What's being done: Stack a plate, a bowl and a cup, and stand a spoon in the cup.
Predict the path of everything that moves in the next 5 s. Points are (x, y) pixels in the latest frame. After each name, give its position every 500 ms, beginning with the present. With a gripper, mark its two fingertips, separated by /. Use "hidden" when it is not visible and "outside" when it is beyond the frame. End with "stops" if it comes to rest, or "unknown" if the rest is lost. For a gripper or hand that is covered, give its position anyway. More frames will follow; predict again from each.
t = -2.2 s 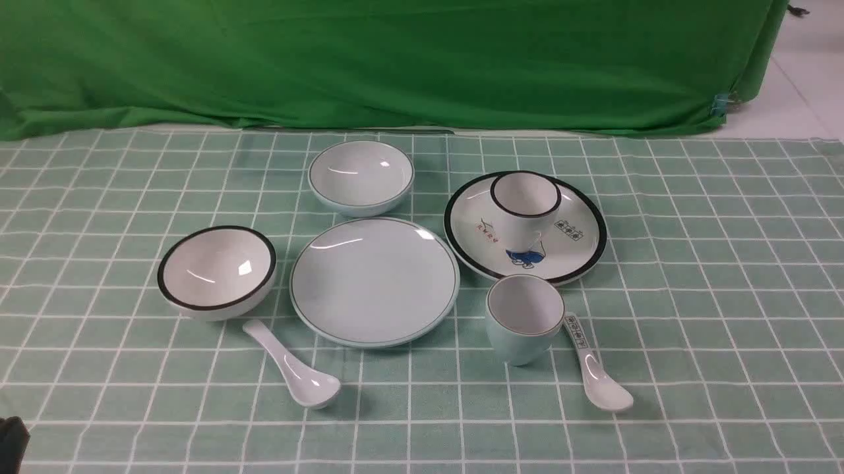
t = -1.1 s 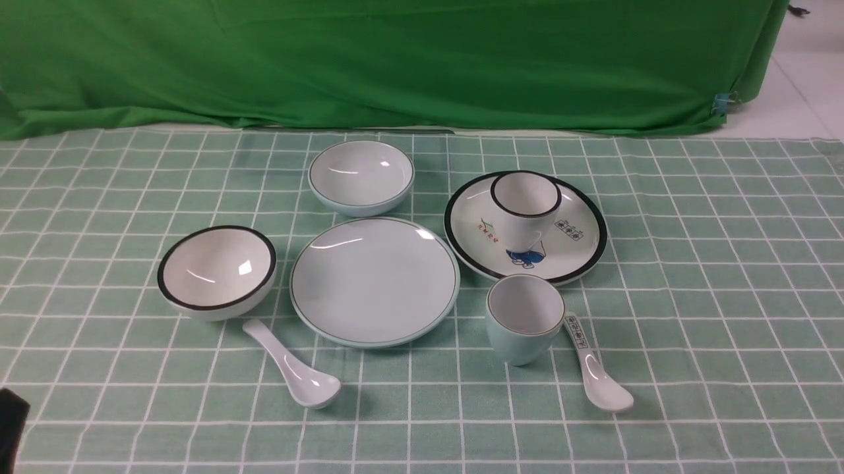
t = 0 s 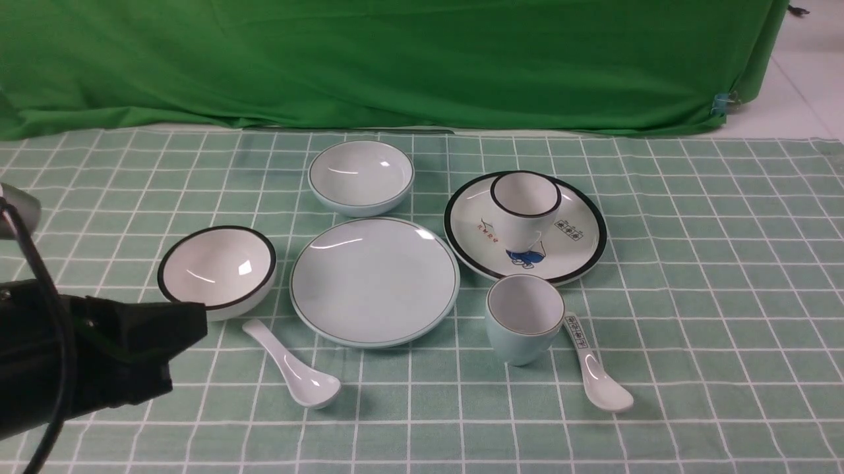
pale blue bowl: (361, 178) (361, 178) (361, 178) (361, 178) (361, 178) (361, 178) (361, 178) (358, 176) (351, 158) (361, 222) (368, 270)
robot's left gripper: (190, 319)/(192, 319) (207, 351)/(209, 352) (339, 288)/(340, 290) (352, 191)/(353, 192) (357, 175)/(369, 200) (365, 196)/(374, 218) (370, 192)/(377, 209) (373, 196)/(378, 206) (369, 184)/(370, 186) (385, 297)/(386, 299) (397, 299)/(398, 301)
robot's right gripper: outside outside (823, 393)/(835, 384) (758, 415)/(769, 403) (762, 429)/(774, 415) (759, 431)/(772, 416) (759, 431)/(772, 416) (759, 431)/(772, 416) (759, 428)/(771, 412) (759, 410)/(772, 394) (760, 413)/(773, 397)

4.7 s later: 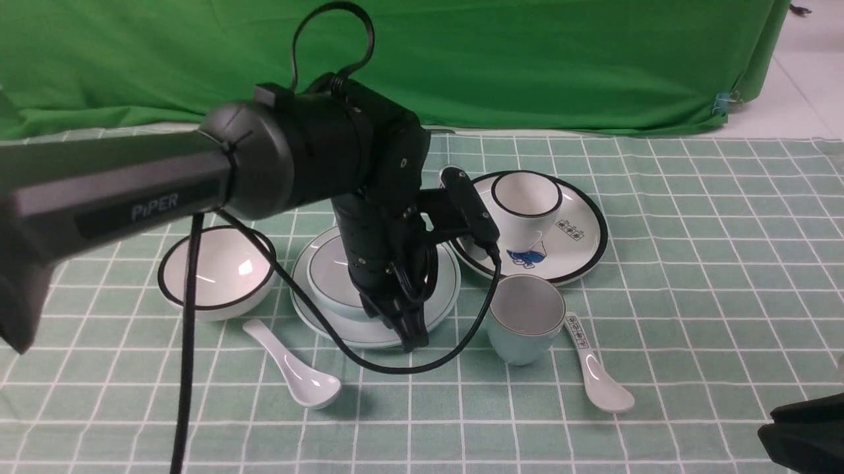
pale blue cup: (525, 319) (525, 319) (525, 319) (525, 319) (525, 319) (526, 319) (526, 321) (418, 217) (381, 258) (364, 254) (364, 253)
robot's left gripper: (395, 312)/(396, 314) (390, 302)/(392, 305) (388, 297)/(398, 321) (388, 188)/(413, 214) (213, 325)/(214, 326) (177, 388)/(178, 389) (178, 391)/(179, 392) (178, 390)/(179, 391) (180, 395)/(181, 396) (182, 407)/(183, 408) (253, 429)/(254, 429)
robot's right gripper: (759, 409)/(772, 393) (760, 418)/(774, 402) (754, 418)/(776, 394) (693, 381)/(726, 349) (508, 310)/(536, 284) (463, 332)/(491, 306) (477, 331)/(486, 322) (371, 210)/(377, 204) (338, 251)/(343, 246) (324, 262)/(357, 234) (372, 106)/(386, 95)

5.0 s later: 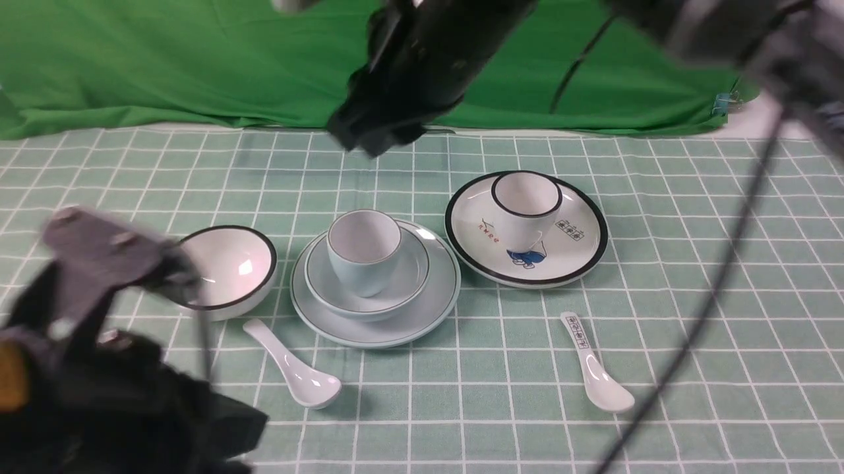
plain white ceramic spoon: (293, 366) hidden (293, 366) (293, 366) (289, 371) (266, 387) (248, 403) (334, 180) (369, 175) (379, 196) (377, 213)
robot's left gripper: (253, 429)/(254, 429) (329, 443)/(330, 444) (259, 367)/(286, 367) (251, 360)/(297, 354) (250, 354)/(294, 350) (249, 358)/(280, 357) (270, 363)/(273, 364) (357, 132)/(361, 133) (388, 134)/(391, 135) (398, 157)/(401, 158) (382, 172)/(408, 180)
robot's right gripper: (372, 106)/(386, 95) (646, 186)/(654, 179) (743, 273)/(752, 263) (750, 266)/(759, 256) (748, 268)/(760, 255) (748, 268)/(761, 254) stops

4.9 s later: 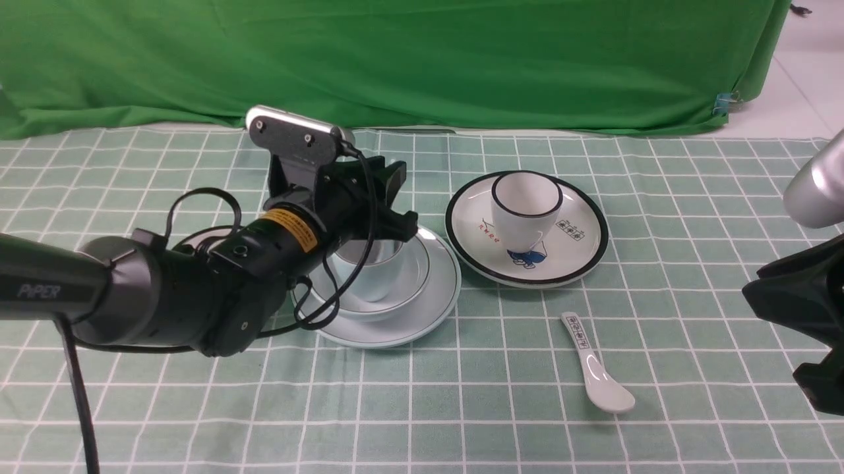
robot's left gripper: (386, 169)/(405, 175) (349, 139)/(395, 152) (149, 189)/(153, 191) (108, 319)/(110, 320) (111, 324)/(113, 325) (112, 325)/(113, 326) (112, 325)/(113, 326) (112, 325)/(113, 326) (112, 326)/(114, 327) (111, 325)/(113, 327) outside
robot's right gripper: (744, 264)/(759, 248) (744, 266)/(761, 248) (814, 280)/(817, 278) (823, 296)/(830, 292) outside outside outside outside outside stops

